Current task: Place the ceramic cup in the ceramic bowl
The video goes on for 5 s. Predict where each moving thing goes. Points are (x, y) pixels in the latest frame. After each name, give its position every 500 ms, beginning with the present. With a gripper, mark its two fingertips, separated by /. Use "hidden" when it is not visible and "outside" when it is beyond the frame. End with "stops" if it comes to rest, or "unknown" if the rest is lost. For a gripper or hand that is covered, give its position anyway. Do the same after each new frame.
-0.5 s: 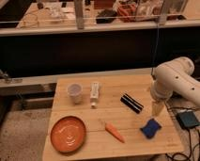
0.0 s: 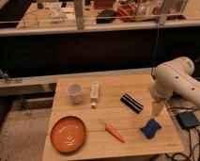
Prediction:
robot's right gripper: (154, 117)/(148, 94) (154, 117)/(148, 94) (154, 117)/(148, 94) (144, 112)/(138, 90) (135, 109)/(129, 87) (124, 106)/(117, 84) (114, 101)/(106, 80) (106, 98)/(98, 78) (100, 97)/(92, 77) (97, 96)/(88, 76) (92, 96)/(84, 77)

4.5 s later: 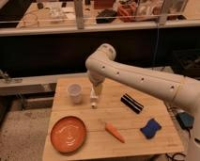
white cup: (75, 93) (74, 94) (74, 96) (73, 97) (73, 98) (72, 99) (72, 100) (71, 101) (71, 102) (70, 103) (70, 105)
robot's right gripper: (97, 96)/(88, 76) (92, 96)/(84, 77) (89, 97)/(82, 78) (86, 98)/(80, 79) (83, 98)/(78, 79) (80, 99)/(75, 80) (78, 99)/(74, 81) (76, 97)/(73, 84) (75, 93)/(74, 89) (72, 96)/(72, 95) (69, 101)/(68, 100)

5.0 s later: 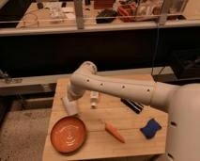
robot's right gripper: (69, 101)/(68, 100) (68, 107)/(68, 106) (69, 110)/(69, 109) (69, 113)/(68, 112) (68, 115)/(67, 114) (67, 117)/(66, 115) (67, 117)/(66, 116) (66, 117)/(65, 116) stops

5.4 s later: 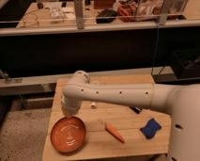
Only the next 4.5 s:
robot's right gripper: (66, 118)/(65, 117) (69, 117)/(67, 116) (75, 113)/(72, 111) (84, 108)/(73, 98) (84, 106)/(72, 90) (82, 104)/(70, 88) (80, 106)/(69, 90) (81, 103)/(65, 92) (81, 100)/(63, 94) (77, 100)/(57, 99)

